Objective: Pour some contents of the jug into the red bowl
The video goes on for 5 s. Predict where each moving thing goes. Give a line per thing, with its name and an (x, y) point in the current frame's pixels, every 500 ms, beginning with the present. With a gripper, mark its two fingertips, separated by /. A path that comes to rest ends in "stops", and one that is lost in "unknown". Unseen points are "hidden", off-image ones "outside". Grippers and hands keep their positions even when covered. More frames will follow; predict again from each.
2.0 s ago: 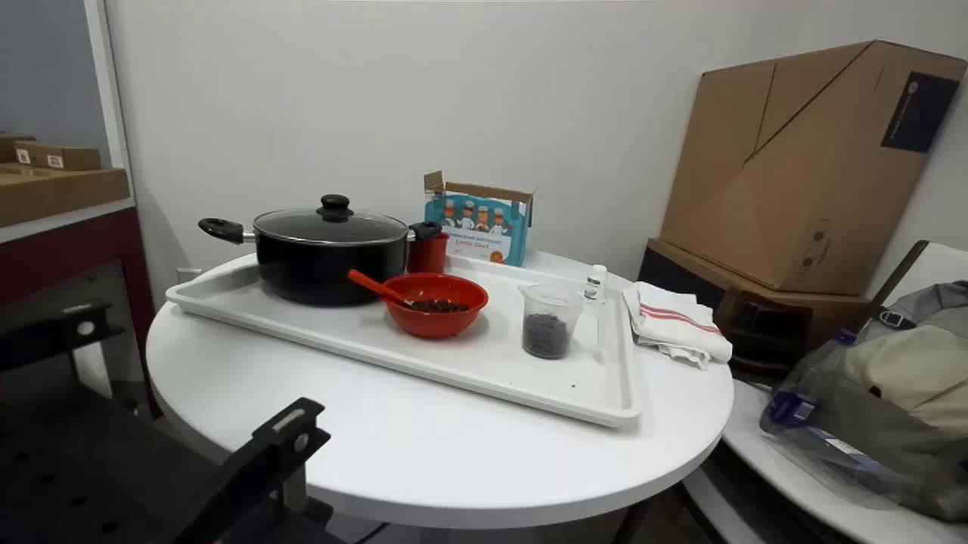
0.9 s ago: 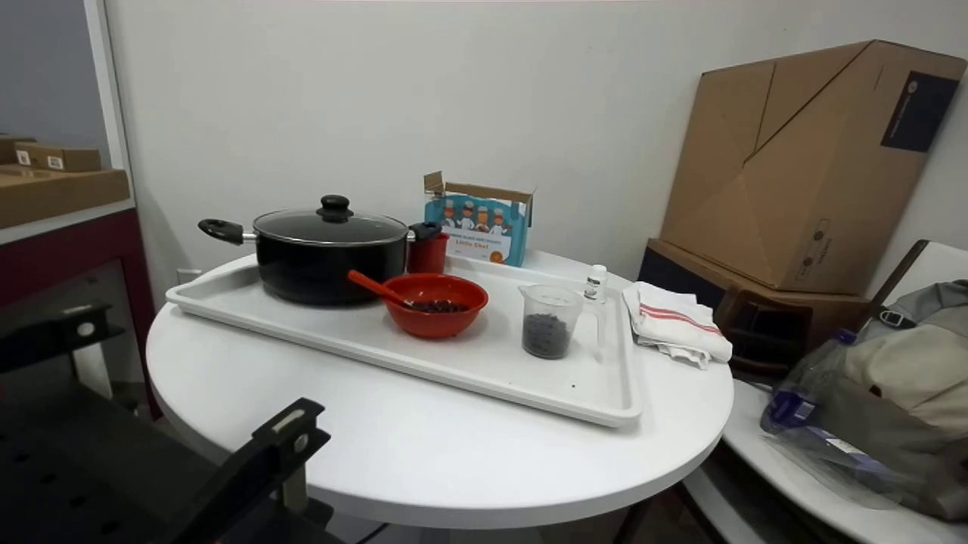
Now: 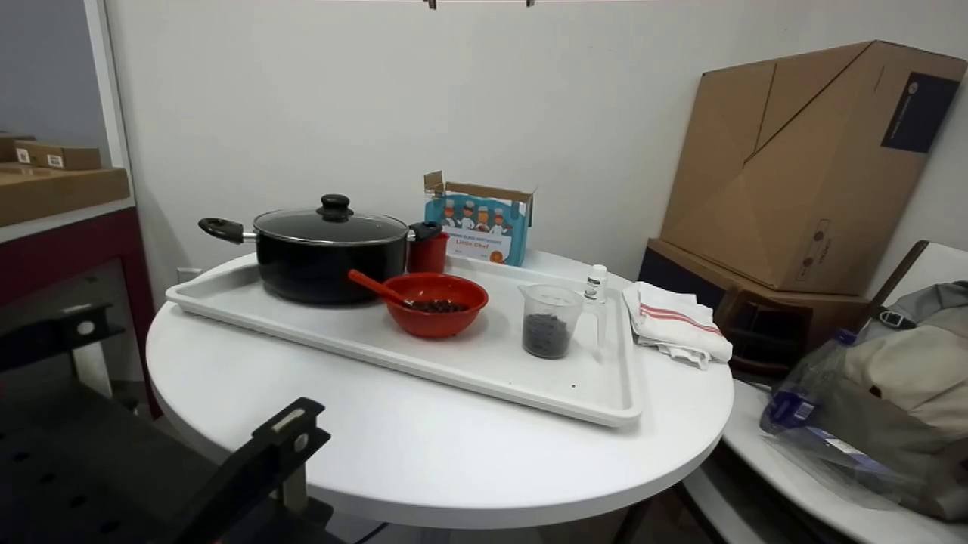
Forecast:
gripper: (532, 4)/(441, 9) (598, 70)/(521, 52) (654, 107)/(615, 86) (644, 147)/(628, 139) (657, 191)/(645, 186) (651, 249)/(641, 247) (639, 279)/(636, 280) (648, 286)/(645, 291) (647, 290)/(636, 297) (636, 301)/(624, 309) (630, 316)/(618, 326)

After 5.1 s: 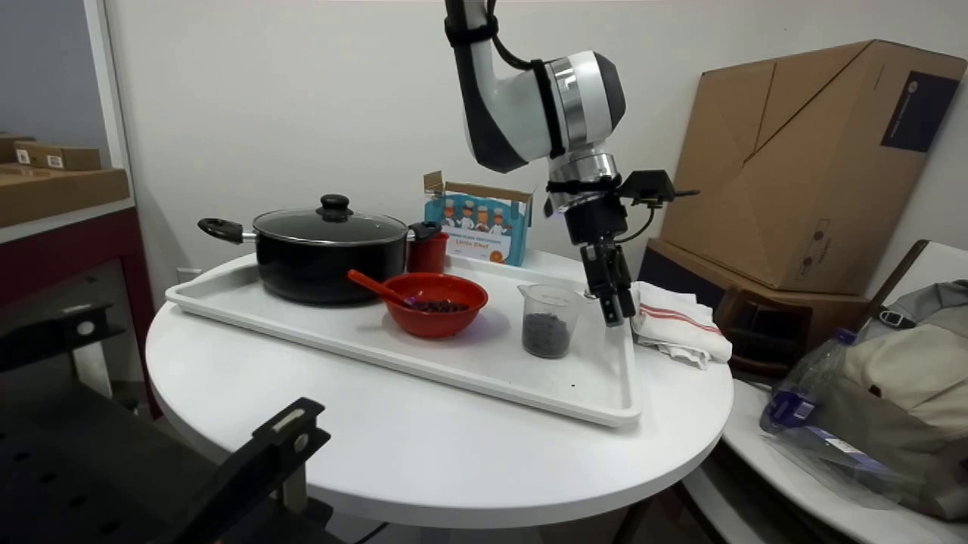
clear plastic measuring jug with dark contents: (552, 320) (552, 320) (552, 320) (552, 318) (551, 311) (550, 282) (522, 255) (503, 243) (484, 231) (490, 217) (502, 204)
gripper: (629, 317)/(617, 327) (622, 318)/(611, 329) (608, 313)/(597, 323) (607, 323)/(601, 328) (606, 323)/(603, 326) (607, 288)/(605, 291) (577, 245)/(576, 246) (556, 207)/(555, 207) (528, 194)/(525, 195) (530, 171)/(528, 170) (535, 156)/(534, 154)

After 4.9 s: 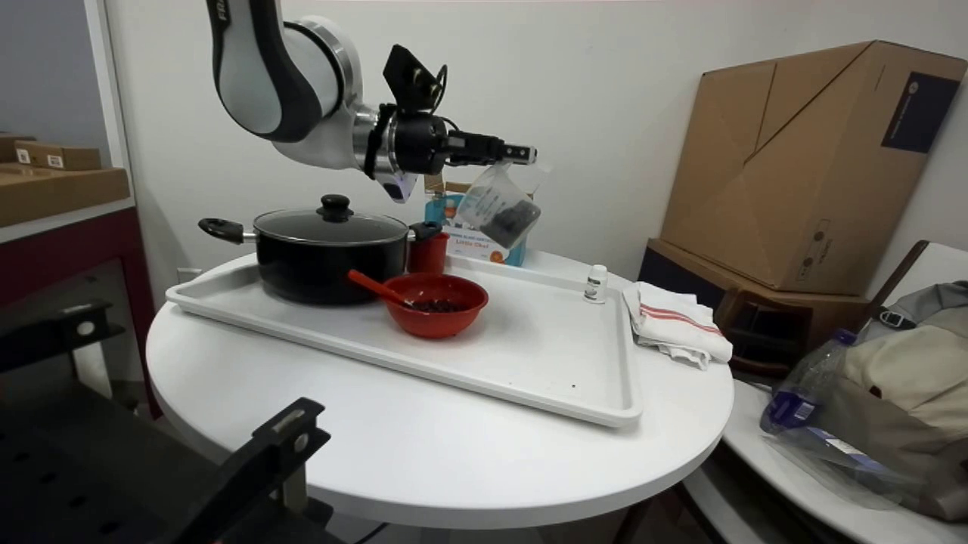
clear plastic measuring jug with dark contents: (501, 206) (506, 201) (508, 196) (502, 188) (504, 180) (504, 174) (504, 168) (506, 165) stops
gripper: (535, 157)/(534, 155) (535, 154)/(535, 152) (531, 148)/(532, 147) (518, 139)/(521, 138) (513, 129)/(516, 128) (507, 120)/(510, 118) (504, 114)/(508, 113) (503, 110)/(507, 109) (505, 110)/(509, 109) (505, 106)/(509, 105) (505, 101)/(509, 100)

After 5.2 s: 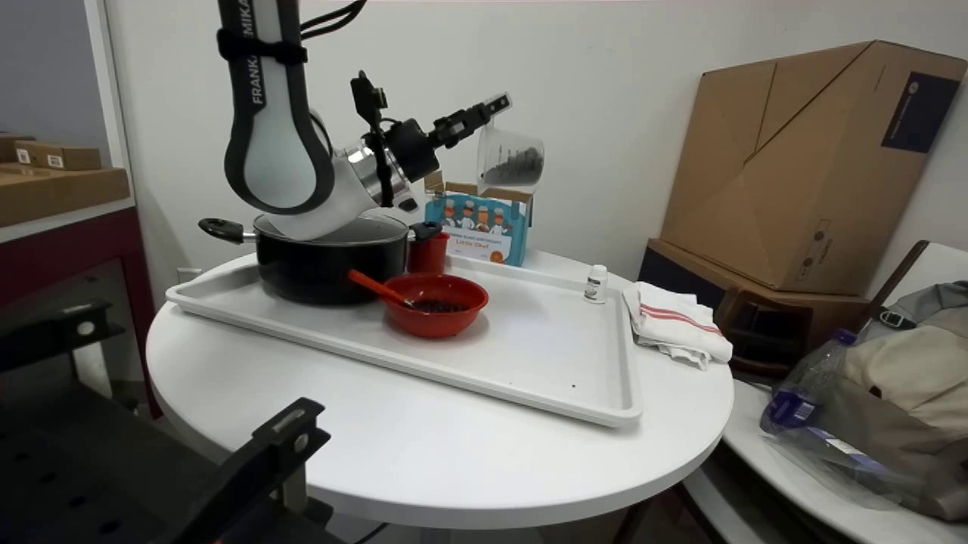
clear plastic measuring jug with dark contents: (510, 159) (515, 164) (520, 169) (514, 195) (504, 213) (501, 209) (508, 204) (575, 214) (587, 231) (593, 273) (593, 316)
gripper: (504, 99)/(508, 98) (505, 100)/(509, 99) (519, 110)/(522, 109) (527, 139)/(527, 140) (536, 162)/(531, 165) (547, 168)/(537, 173) (552, 175)/(538, 177) (632, 192)/(615, 196) (640, 224)/(622, 228) (642, 282)/(621, 285) (641, 327)/(620, 329)

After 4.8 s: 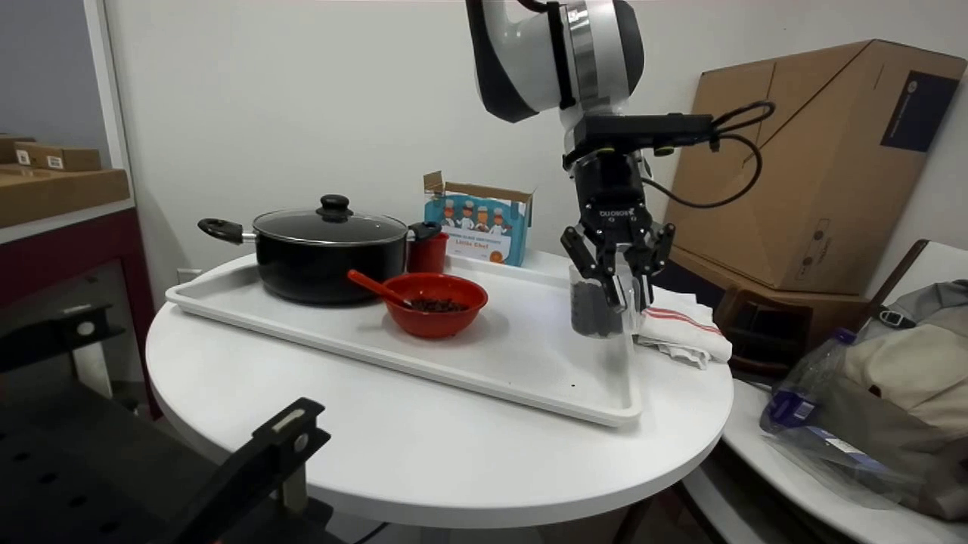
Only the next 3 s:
clear plastic measuring jug with dark contents: (599, 298) (585, 343) (587, 349) stops
gripper: (645, 311)/(624, 313) (630, 362)/(608, 363) (638, 370)/(600, 371) (669, 319)/(594, 319) (676, 166)/(593, 169) (605, 55)/(524, 69) (525, 54)/(449, 60)

